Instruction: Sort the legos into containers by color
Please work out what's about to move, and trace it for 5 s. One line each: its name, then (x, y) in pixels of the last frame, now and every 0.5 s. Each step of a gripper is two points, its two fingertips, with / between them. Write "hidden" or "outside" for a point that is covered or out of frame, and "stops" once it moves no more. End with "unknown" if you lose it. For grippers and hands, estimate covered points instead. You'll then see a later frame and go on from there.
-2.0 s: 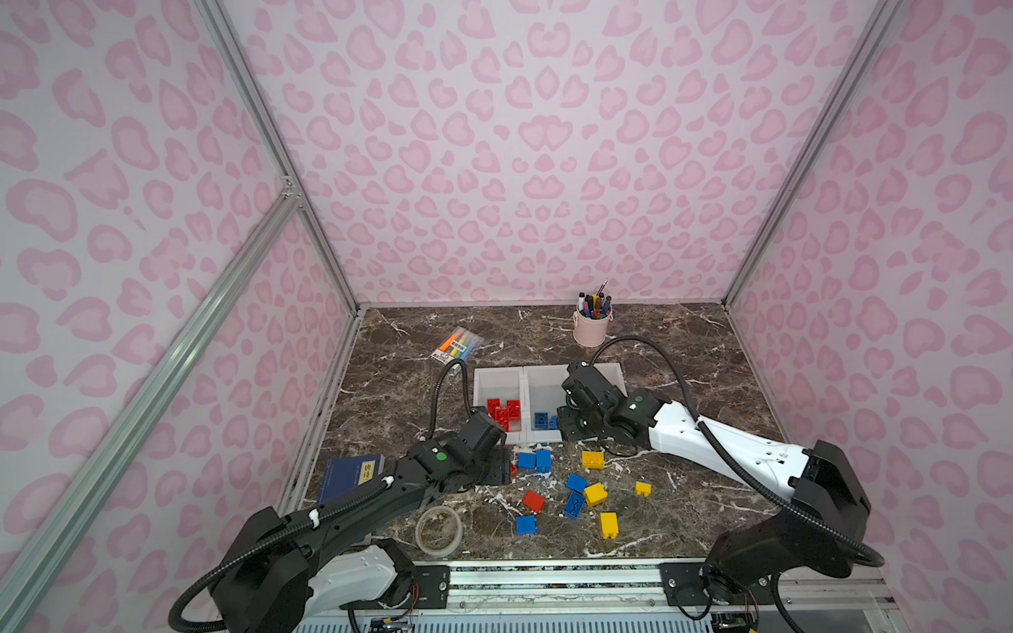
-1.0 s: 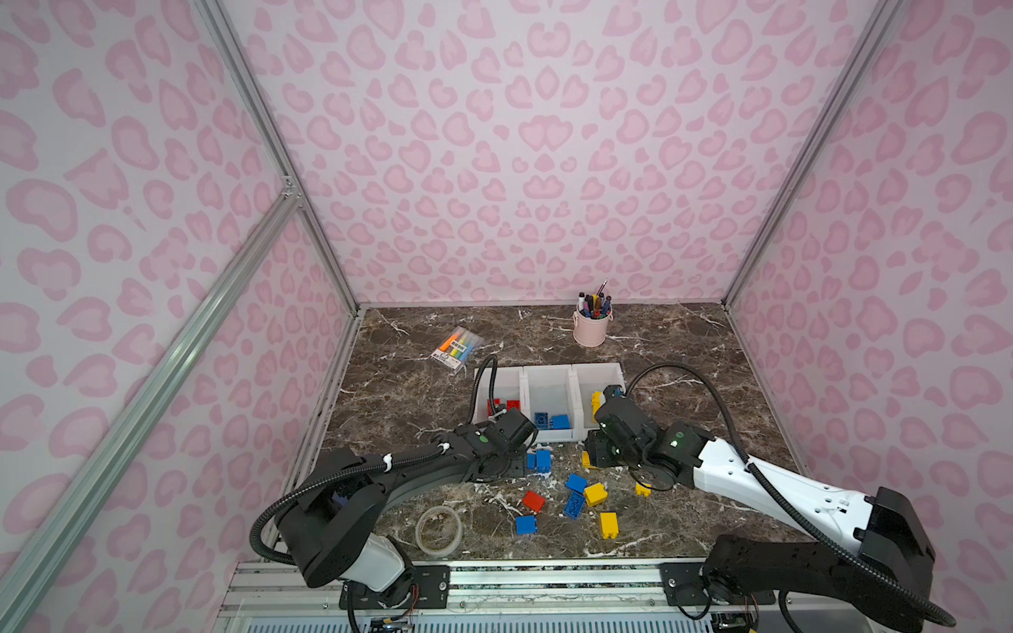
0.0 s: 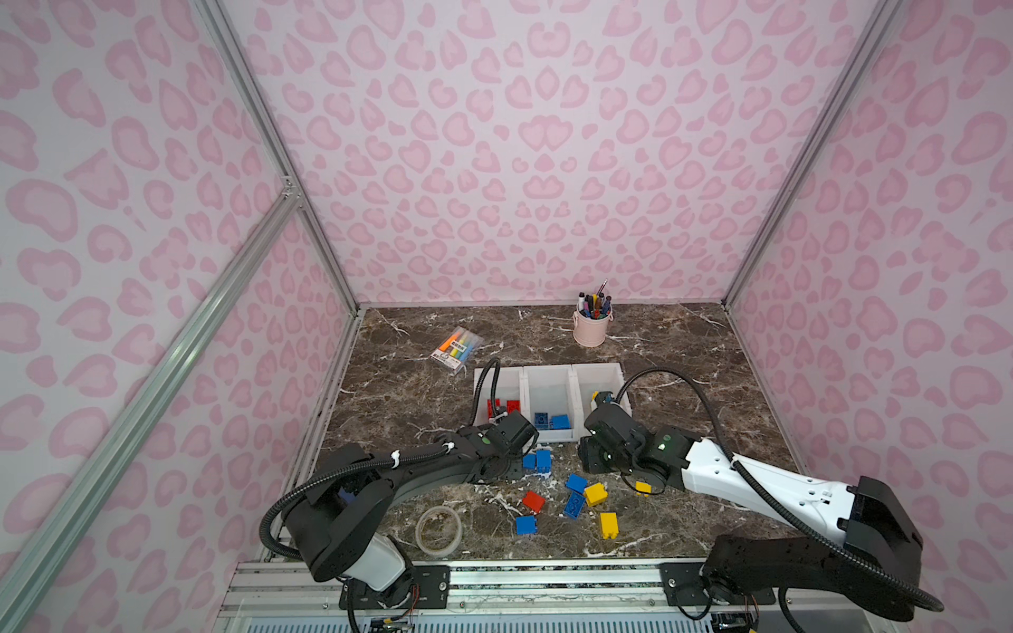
robot's left gripper: (496, 463)/(515, 462) (499, 465)/(511, 465) (502, 460)/(515, 461) (498, 404)/(511, 405) (495, 391)/(512, 392) (487, 396)/(509, 396) (471, 421)/(494, 418) (466, 431)/(489, 428) (466, 437)/(489, 433) stops
robot's right gripper: (579, 453)/(601, 451) (578, 454)/(601, 452) (577, 454)/(600, 453) (576, 451)/(599, 449) (581, 453)/(604, 451) (583, 455)/(606, 454) (586, 465)/(610, 463) (580, 461)/(607, 460) (580, 457)/(602, 456) (583, 457)/(600, 457) (595, 413)/(613, 414)

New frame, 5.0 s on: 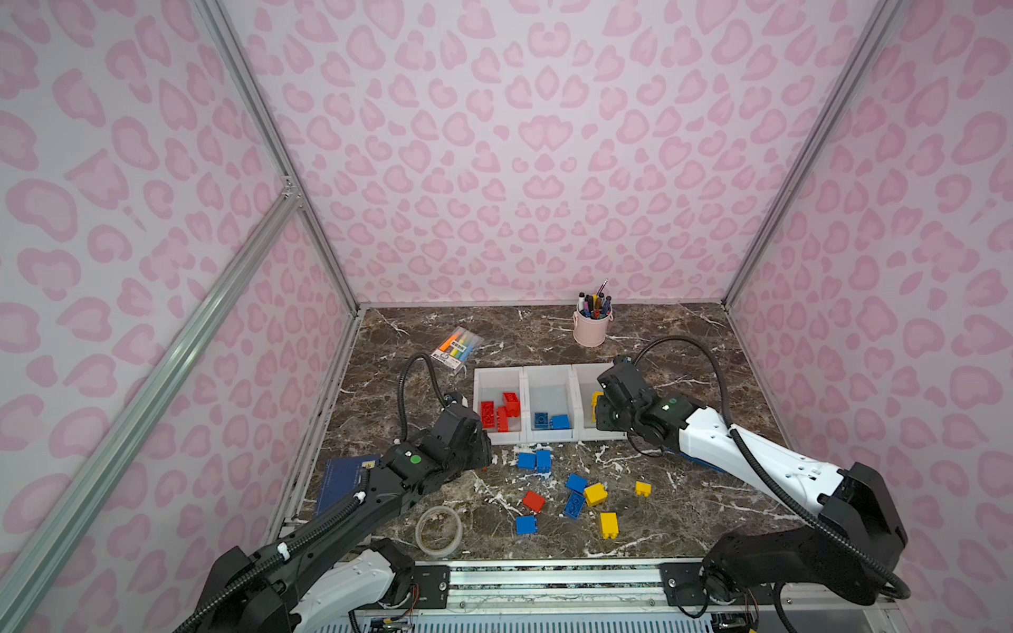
robot's left gripper: (466, 445)/(489, 441) (465, 451)/(489, 447) (464, 453)/(488, 449) (464, 454)/(488, 451) (461, 463)/(485, 461) (466, 464)/(488, 464) (472, 463)/(487, 463) (479, 468)/(491, 468) (490, 458)/(503, 459) (492, 403)/(505, 404) (490, 392)/(512, 394)
robot's right gripper: (596, 411)/(613, 412) (584, 399)/(604, 400) (582, 395)/(606, 396) (588, 400)/(612, 402) (592, 407)/(617, 409) (594, 409)/(619, 411) (594, 409)/(619, 411) (595, 409)/(620, 411) (596, 410)/(621, 412) stops

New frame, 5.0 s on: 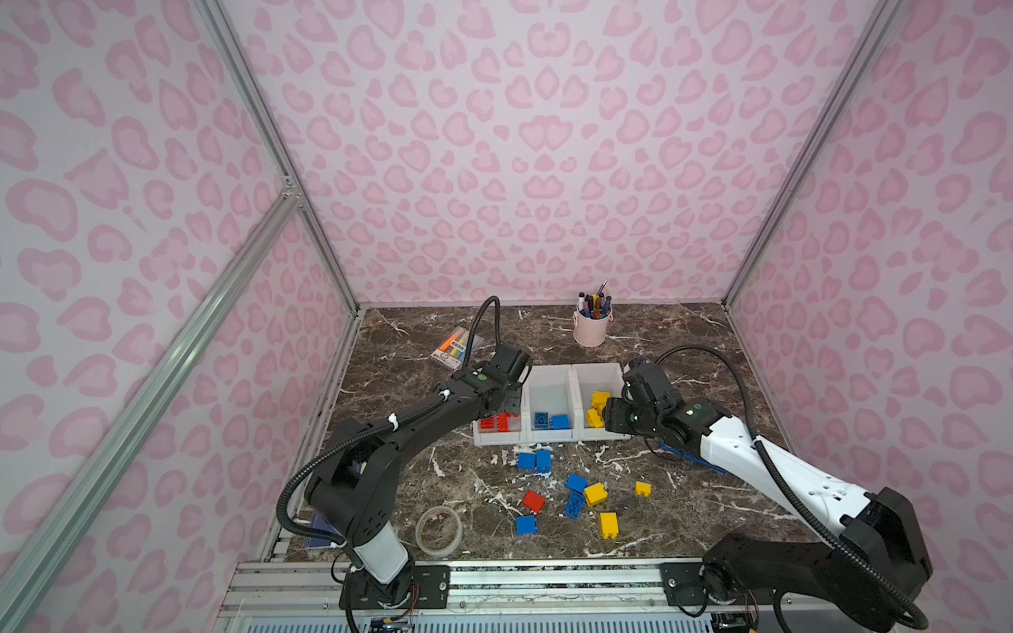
blue lego brick: (543, 461) (543, 461) (543, 461) (543, 461) hidden hidden hidden hidden (540, 401) stops
robot's left gripper: (490, 392)/(513, 394) (478, 402)/(502, 403) (461, 424)/(486, 422) (456, 437)/(480, 433) (456, 442)/(481, 438) (456, 443)/(481, 440) (456, 447)/(480, 443) (461, 451)/(486, 448) (467, 457)/(492, 455) (473, 460)/(498, 458) (486, 459)/(513, 460)
robot's right gripper: (602, 413)/(628, 416) (604, 418)/(629, 421) (579, 435)/(604, 433) (540, 449)/(564, 446) (532, 457)/(551, 454) (538, 461)/(554, 459) (544, 459)/(556, 458) (550, 412)/(561, 411) (543, 403)/(566, 400) (551, 405)/(574, 403) (559, 411)/(582, 410)

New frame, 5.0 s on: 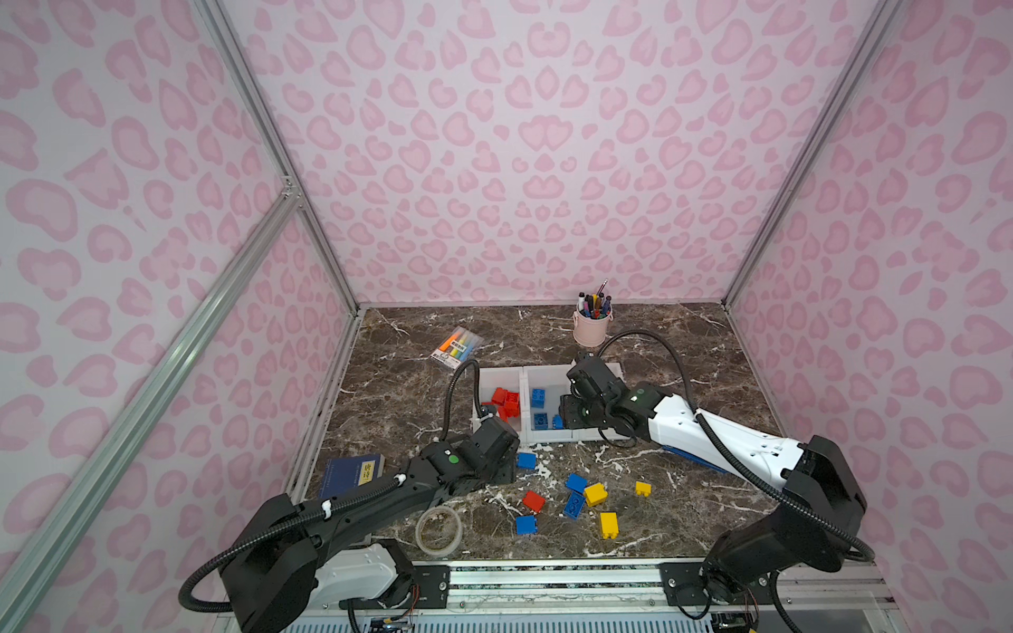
blue lego brick: (526, 461) hidden hidden hidden hidden hidden hidden hidden (549, 402) stops
robot's left gripper: (486, 459)/(513, 460) (507, 459)/(537, 465) (513, 457)/(542, 465) (522, 457)/(540, 463) (527, 458)/(544, 463) (548, 408)/(564, 414) (543, 394)/(567, 401) (530, 401)/(556, 407) (500, 422)/(527, 425) (486, 435)/(514, 436) (486, 436)/(514, 437)
robot's right gripper: (559, 411)/(582, 410) (566, 417)/(589, 416) (571, 421)/(594, 420) (572, 423)/(595, 422) (573, 422)/(597, 421) (583, 417)/(607, 418) (600, 427)/(624, 428) (602, 435)/(627, 436) (590, 468)/(615, 465) (583, 489)/(607, 484) (588, 489)/(610, 486)

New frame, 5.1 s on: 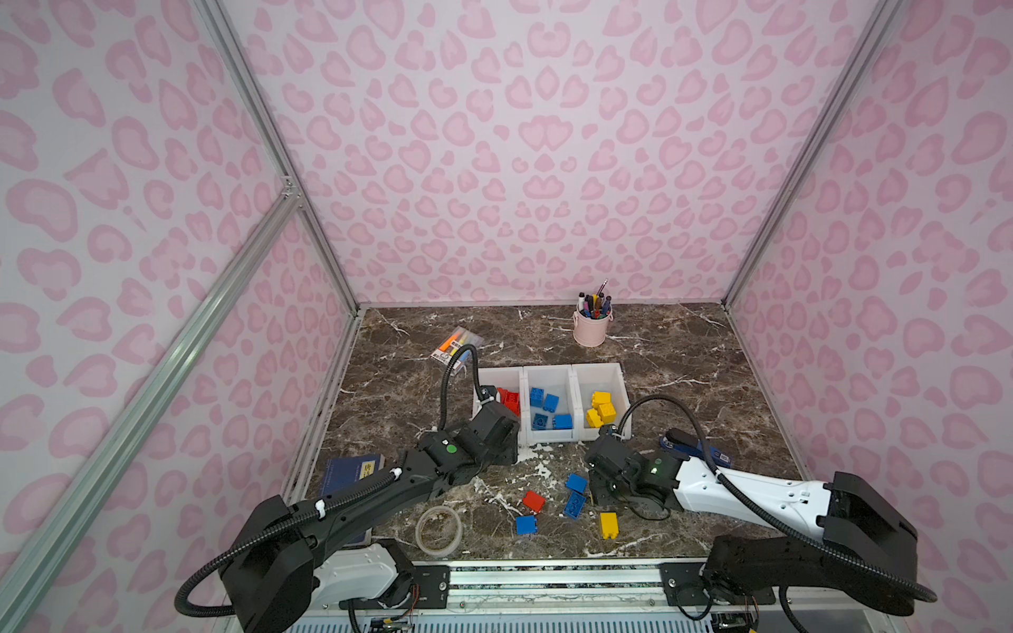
robot's left gripper: (486, 436)/(514, 437) (486, 436)/(514, 437) (485, 436)/(513, 437) (481, 442)/(509, 443) (483, 453)/(511, 453) (486, 457)/(514, 459) (491, 462)/(519, 465) (511, 477)/(538, 490) (523, 489)/(549, 506) stops
robot's right gripper: (591, 488)/(613, 485) (596, 494)/(614, 492) (592, 468)/(608, 467) (591, 398)/(607, 398) (579, 380)/(600, 380) (583, 381)/(605, 382) (589, 388)/(612, 388) (594, 392)/(618, 393) (597, 394)/(621, 395) (602, 401)/(626, 403) (604, 402)/(628, 404)

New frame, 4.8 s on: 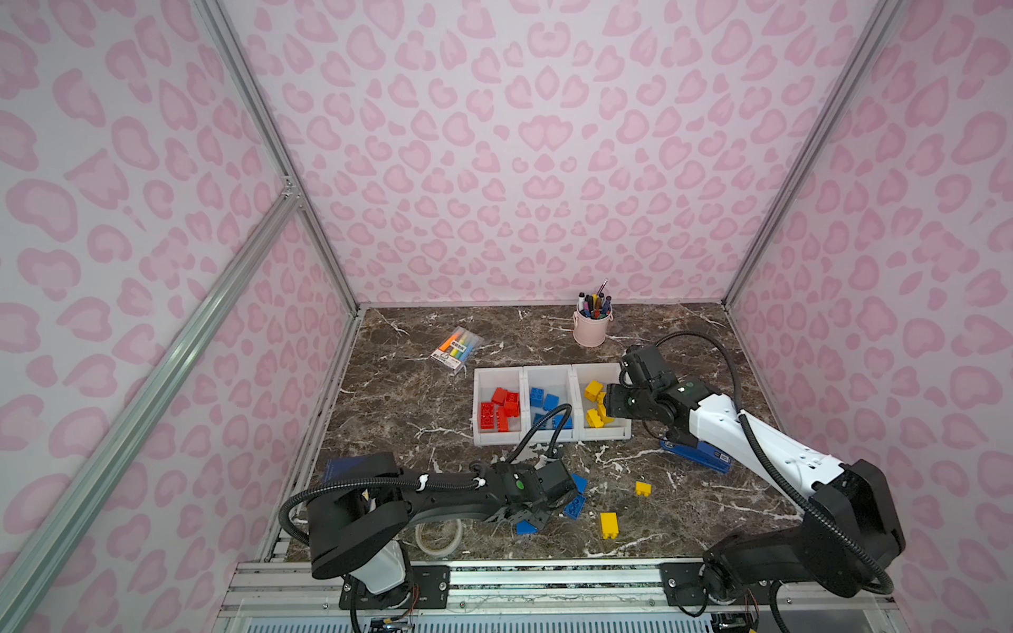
robot's left gripper: (527, 492)/(546, 505) (530, 492)/(545, 502) (532, 439)/(549, 447) (492, 392)/(509, 395) (485, 387)/(511, 391) (478, 395)/(505, 397) (477, 423)/(506, 425) (474, 442)/(503, 444) (468, 453)/(497, 454) stops
robot's right gripper: (603, 401)/(628, 403) (605, 403)/(629, 405) (606, 401)/(630, 404) (610, 405)/(634, 407) (611, 407)/(635, 410) (611, 418)/(635, 420) (591, 453)/(616, 452) (571, 475)/(598, 474) (561, 476)/(587, 478) (566, 477)/(584, 480) (563, 471)/(580, 474)

